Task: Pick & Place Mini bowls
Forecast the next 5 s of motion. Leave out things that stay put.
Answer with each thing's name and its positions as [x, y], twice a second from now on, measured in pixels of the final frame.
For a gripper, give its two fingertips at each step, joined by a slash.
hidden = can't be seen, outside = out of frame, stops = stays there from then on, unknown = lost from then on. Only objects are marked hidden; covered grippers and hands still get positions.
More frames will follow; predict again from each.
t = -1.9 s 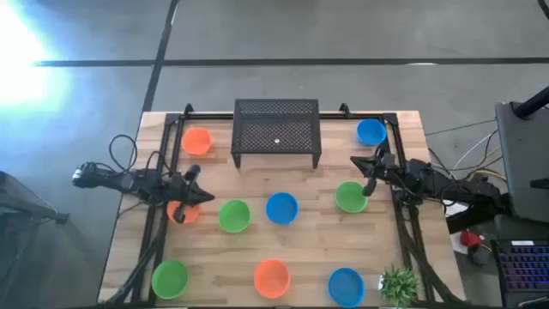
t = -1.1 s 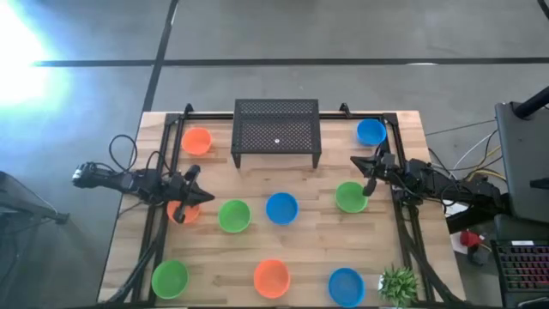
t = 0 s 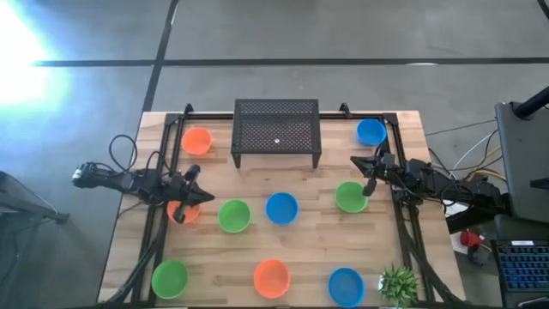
robot's right gripper: [350, 158]/[350, 158] [351, 158]/[351, 158] [351, 158]/[351, 158] [349, 165]/[349, 165] [349, 165]/[349, 165] [352, 161]/[352, 161] [357, 147]/[357, 147] [366, 137]/[366, 137] [363, 134]/[363, 134] [358, 141]/[358, 141] [358, 140]/[358, 140]

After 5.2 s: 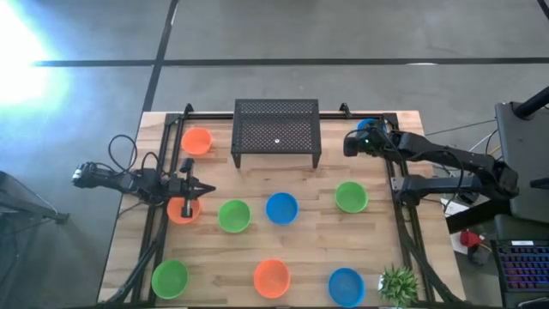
blue mini bowl: [371, 132] [371, 132] [371, 132] [371, 132] [371, 132] [371, 132] [369, 131] [361, 124] [344, 114] [329, 112] [320, 112]
robot's right gripper: [358, 141]/[358, 141] [357, 142]/[358, 142] [356, 144]/[362, 143] [356, 141]/[361, 140] [358, 142]/[363, 141] [359, 144]/[359, 144] [354, 144]/[354, 144] [342, 136]/[342, 136] [336, 123]/[336, 123] [319, 125]/[319, 125] [315, 125]/[315, 125]

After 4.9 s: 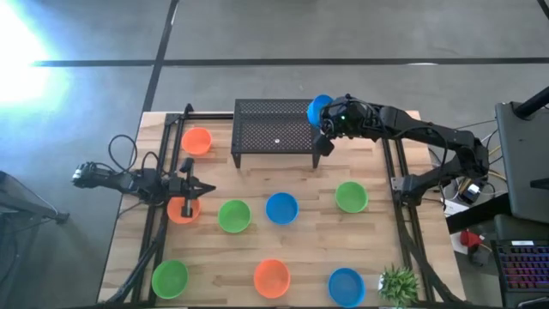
blue mini bowl: [322, 111] [312, 115] [305, 120] stops
robot's left gripper: [216, 190]/[216, 190] [216, 189]/[216, 189] [216, 187]/[216, 187] [216, 187]/[216, 187] [216, 187]/[216, 187] [216, 187]/[216, 187] [216, 187]/[216, 187] [216, 187]/[216, 187] [216, 185]/[216, 185] [214, 172]/[214, 172] [204, 157]/[204, 157]
robot's right gripper: [317, 125]/[317, 125] [309, 131]/[309, 131] [303, 137]/[303, 137] [305, 136]/[305, 136] [305, 136]/[305, 136] [305, 136]/[305, 136] [304, 138]/[305, 134] [302, 134]/[303, 130] [300, 131]/[301, 128] [299, 137]/[300, 133] [303, 134]/[304, 130]

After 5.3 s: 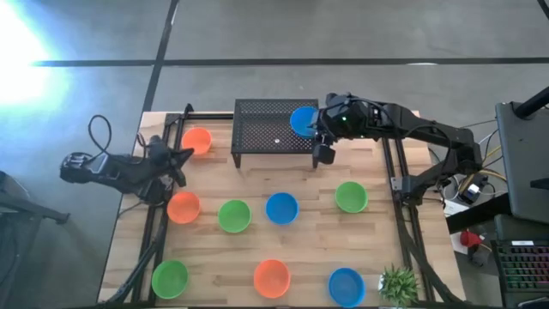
orange mini bowl: [196, 141] [196, 141] [196, 141] [196, 141] [196, 141] [196, 141] [196, 141] [196, 141] [195, 142] [195, 124] hidden
robot's left gripper: [197, 151]/[197, 151] [193, 154]/[193, 154] [193, 153]/[193, 153] [193, 145]/[194, 145] [201, 147]/[204, 149] [205, 146]/[208, 148] [206, 147]/[210, 149] [206, 149]/[209, 151] [207, 149]/[207, 149] [206, 132]/[206, 132] [222, 120]/[222, 120]

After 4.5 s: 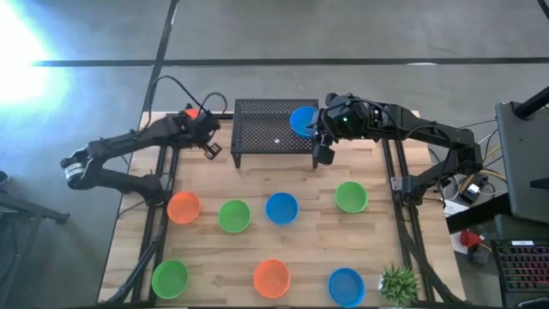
orange mini bowl: [195, 124] hidden [256, 115] [267, 120] [272, 121] stops
robot's left gripper: [206, 132]/[206, 132] [222, 120]/[222, 120] [252, 127]/[252, 127] [268, 137]/[268, 137] [272, 137]/[272, 137] [273, 137]/[273, 137] [275, 137]/[275, 137] [276, 136]/[276, 137] [276, 134]/[276, 137] [274, 129]/[274, 132] [254, 125]/[255, 128]

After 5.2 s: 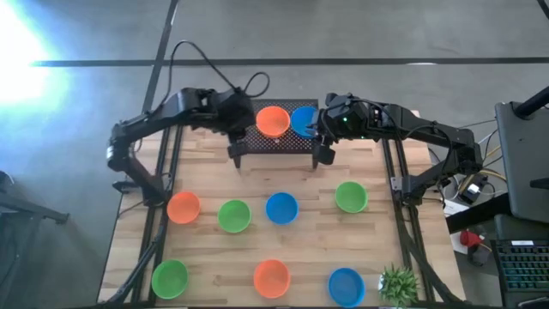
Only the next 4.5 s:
green mini bowl: [234, 215] [234, 215] [234, 215] [234, 215] [234, 215] [233, 214] [233, 208] [235, 198] [235, 163] [237, 135]
robot's left gripper: [246, 127]/[247, 130] [228, 166]/[228, 170] [229, 191]/[228, 194] [233, 197]/[234, 200] [234, 199]/[234, 202] [232, 199]/[232, 202] [233, 201]/[233, 201] [237, 191]/[237, 191] [233, 142]/[233, 142] [230, 116]/[230, 116]

